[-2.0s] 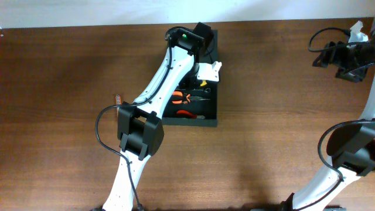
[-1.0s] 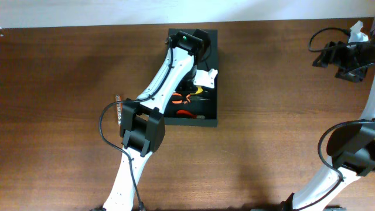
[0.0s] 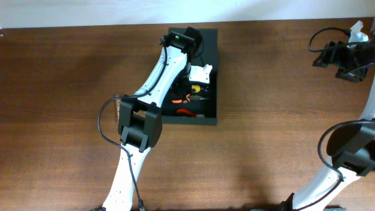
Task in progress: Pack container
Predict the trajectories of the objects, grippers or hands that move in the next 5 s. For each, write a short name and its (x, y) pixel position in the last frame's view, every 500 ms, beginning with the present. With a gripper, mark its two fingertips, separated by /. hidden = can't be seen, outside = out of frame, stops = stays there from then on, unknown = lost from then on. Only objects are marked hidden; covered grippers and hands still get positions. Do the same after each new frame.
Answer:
orange socket rail: (120, 110) (120, 110) (120, 110) (120, 110) (120, 110) (119, 110) (119, 110) (119, 110) (123, 94) (138, 65) (170, 85)
robot's left gripper: (180, 78)/(182, 97) (172, 65)/(182, 89) (91, 60)/(122, 68) (89, 100)/(106, 96) (110, 103)/(127, 101) (110, 110)/(127, 107) (113, 113)/(125, 111) (118, 112)/(120, 112) (113, 91)/(115, 91) (149, 63)/(150, 65) (182, 84)/(182, 86)

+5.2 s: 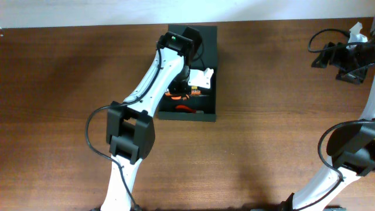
orange socket rail: (183, 93) (187, 100) stops
robot's left gripper: (182, 92)/(182, 94) (187, 100)/(186, 102) (188, 86)/(189, 108) (158, 26)/(179, 55) (113, 36)/(113, 36) (138, 52)/(138, 52) (153, 61)/(153, 61) (157, 64)/(157, 64) (158, 55)/(158, 55) (157, 53)/(157, 53) (155, 47)/(155, 47)
robot's right gripper: (313, 65)/(335, 76) (313, 65)/(335, 76) (313, 65)/(335, 76) (311, 64)/(333, 75) (286, 44)/(286, 44) (239, 58)/(239, 58) (234, 67)/(234, 67) (223, 63)/(223, 63) (213, 59)/(213, 59) (210, 54)/(210, 54) (208, 53)/(208, 53)

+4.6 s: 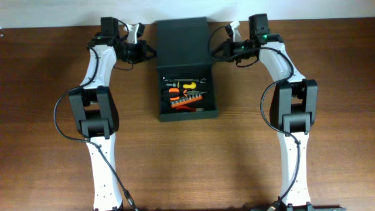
dark green box with hinged lid: (186, 70) (185, 73) (185, 73) (185, 71) (185, 65) (186, 59) (185, 76) (186, 93) stops
robot's left gripper: (155, 53)/(155, 53) (157, 46)/(157, 46) (142, 63)/(142, 63) (157, 61)/(157, 61) (161, 47)/(161, 47) (165, 46)/(165, 46) (160, 38)/(160, 38) (138, 35)/(138, 35) (84, 27)/(100, 28) outside/(45, 34) (4, 61)/(52, 54)
robot's right gripper: (210, 54)/(210, 54) (208, 53)/(208, 53) (220, 61)/(220, 61) (211, 63)/(211, 63) (209, 55)/(209, 55) (211, 50)/(211, 50) (215, 42)/(215, 42) (231, 33)/(231, 33) (284, 43)/(284, 43) (348, 63)/(366, 65) (336, 64)/outside

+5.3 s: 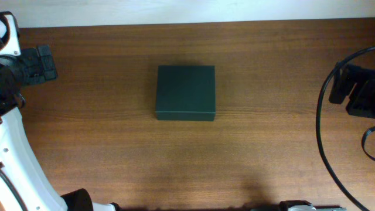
robot's left gripper: (5, 64)/(54, 57) (5, 64)/(54, 57) (5, 64)/(54, 57) (5, 64)/(54, 57) (5, 64)/(54, 57) (5, 64)/(54, 57) (5, 64)/(54, 57) (48, 88)/(93, 88) (72, 113)/(114, 112) (98, 136)/(129, 133) (97, 135)/(129, 133)
robot's right gripper: (335, 64)/outside (326, 59)/outside (330, 46)/outside (291, 115)/(328, 118) (275, 129)/(305, 132) stops

